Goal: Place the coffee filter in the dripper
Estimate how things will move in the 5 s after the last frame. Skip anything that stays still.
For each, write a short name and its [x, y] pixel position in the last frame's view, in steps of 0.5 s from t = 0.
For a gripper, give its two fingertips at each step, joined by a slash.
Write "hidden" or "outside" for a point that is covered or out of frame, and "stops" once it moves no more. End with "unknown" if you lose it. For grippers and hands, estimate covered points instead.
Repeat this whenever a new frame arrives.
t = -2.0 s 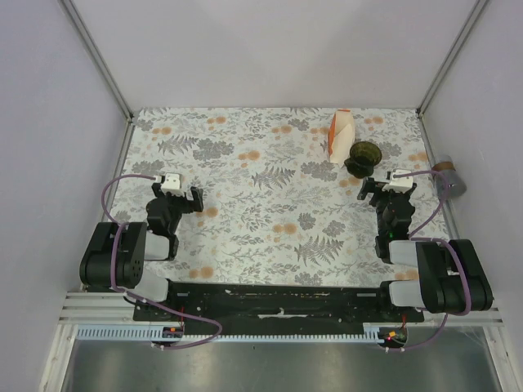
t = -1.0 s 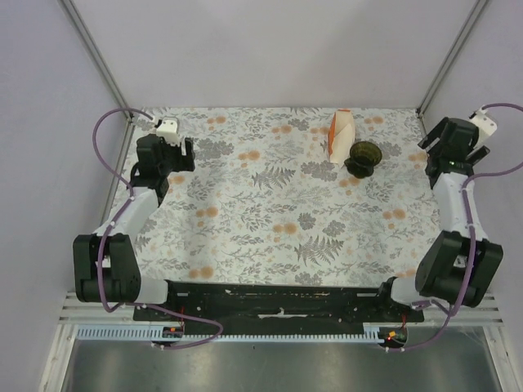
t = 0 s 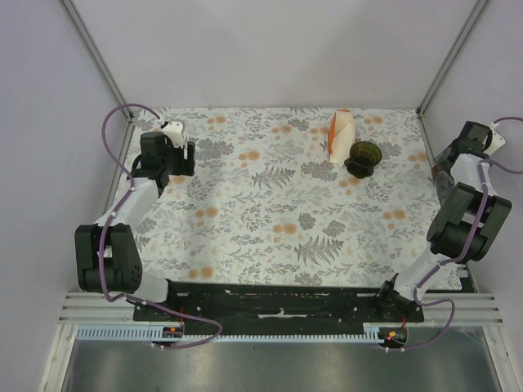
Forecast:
glass carafe: [447, 177] [447, 177] [447, 177] [447, 177] [447, 178] [449, 181] [451, 188] [452, 193] [452, 194] [452, 194] [456, 204]
robot's left gripper: [172, 160]/[194, 163] [171, 162]/[192, 165] [174, 167]/[192, 171] [171, 159]/[189, 164] [170, 161]/[187, 166] [169, 160]/[185, 165] stops
robot's right gripper: [444, 166]/[460, 180] [432, 119]/[459, 120] [421, 142]/[444, 130] [425, 151]/[442, 133] [422, 166]/[436, 149] [426, 172]/[437, 160] [428, 177]/[431, 173] [420, 184]/[423, 181] [436, 157]/[461, 145] [438, 171]/[460, 162] [434, 205]/[450, 199]

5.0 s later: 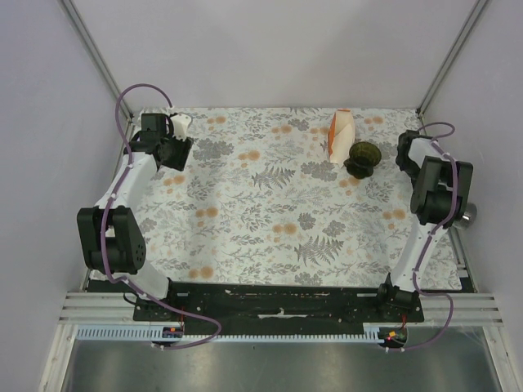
glass carafe: [456, 205] [441, 196] [389, 173] [300, 181] [278, 194] [274, 190] stops
dark green dripper: [363, 158] [363, 158] [363, 158] [363, 158] [363, 158] [363, 158] [363, 158] [363, 154] [344, 149] [282, 169] [273, 172]
robot's left gripper: [169, 157]/[184, 164] [169, 153]/[184, 160] [171, 157]/[187, 163] [173, 162]/[189, 168] [173, 164]/[189, 170] [174, 165]/[189, 171] [173, 166]/[189, 172] [173, 167]/[188, 173] stops
robot's right gripper: [435, 205]/[449, 200] [444, 198]/[444, 198] [403, 159]/[403, 159] [305, 178]/[305, 178] [287, 185]/[288, 185] [287, 167]/[305, 162] [373, 149]/[392, 155] [376, 162]/[376, 162] [358, 141]/[358, 141] [291, 162]/[291, 162] [286, 166]/[286, 166]

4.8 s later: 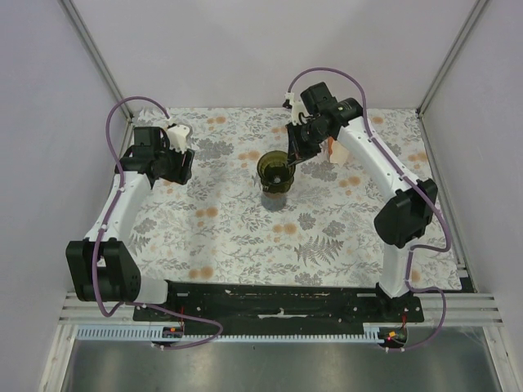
white paper coffee filter: [343, 141] [343, 141] [343, 141] [343, 141] [343, 141] [343, 141] [343, 141] [345, 137] [352, 121] [332, 126] [271, 180]
robot's left gripper: [175, 169]/[190, 176] [175, 170]/[190, 176] [175, 171]/[190, 177] [175, 171]/[190, 177] [175, 171]/[190, 177] [175, 171]/[190, 177] [173, 171]/[189, 177] [173, 171]/[189, 177] [173, 171]/[189, 177] [180, 150]/[199, 161] [223, 161]/[232, 187]
robot's right gripper: [289, 165]/[289, 165] [283, 167]/[283, 167] [275, 167]/[286, 165] [333, 130]/[339, 130] [345, 156]/[353, 158] [347, 161]/[354, 163] [344, 158]/[346, 159] [343, 153]/[343, 153] [352, 145]/[352, 145] [339, 133]/[339, 133] [277, 196]/[277, 196]

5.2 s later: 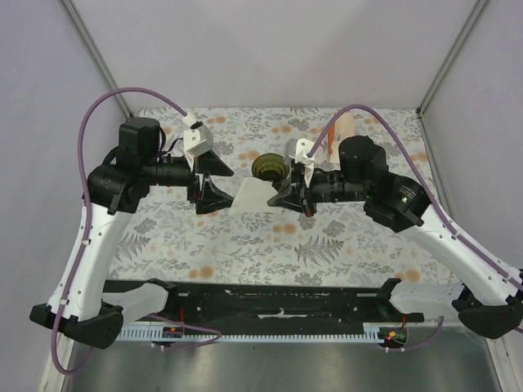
white paper coffee filter: [254, 197] [257, 187] [249, 180] [229, 149] [237, 140] [236, 146] [240, 150] [245, 150] [252, 145] [259, 139] [268, 144]
robot's left gripper: [234, 175]/[238, 202] [236, 191]/[234, 222] [245, 186]/[245, 191] [225, 149]/[225, 149] [228, 129]/[228, 129] [227, 135]/[227, 135] [234, 140]/[234, 140] [237, 141]/[237, 141] [240, 143]/[240, 143] [241, 145]/[240, 153] [237, 132]/[246, 161]
robot's right gripper: [268, 201]/[268, 201] [270, 195]/[270, 195] [257, 190]/[257, 190] [268, 169]/[279, 143] [268, 163]/[273, 149] [264, 168]/[264, 159] [261, 167]/[261, 167] [260, 169]/[260, 168] [259, 166]/[258, 163] [261, 152]/[261, 152] [273, 147]/[273, 147]

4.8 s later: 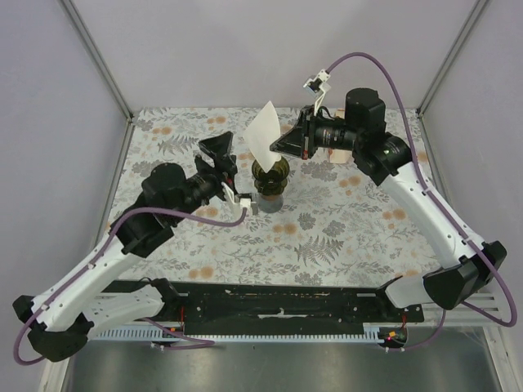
white paper coffee filter: [263, 136] [276, 159] [281, 175] [280, 186] [279, 194] [279, 194] [279, 194] [278, 194] stops
robot's left gripper: [233, 134]/[236, 155] [257, 128]/[271, 159] [282, 167]/[285, 191] [283, 188]/[283, 188] [282, 200]/[282, 200] [282, 200]/[282, 200] [282, 200]/[282, 200] [282, 200]/[282, 200] [282, 201]/[282, 201] [282, 199]/[282, 199] [282, 194]/[282, 194]
robot's right gripper: [271, 146]/[271, 146] [281, 165]/[281, 165] [290, 182]/[290, 182] [297, 192]/[297, 176] [299, 197]/[299, 186] [300, 202]/[299, 195] [298, 202]/[298, 198] [295, 197]/[295, 197] [295, 196]/[295, 196] [295, 201]/[295, 200] [295, 201]/[295, 200]

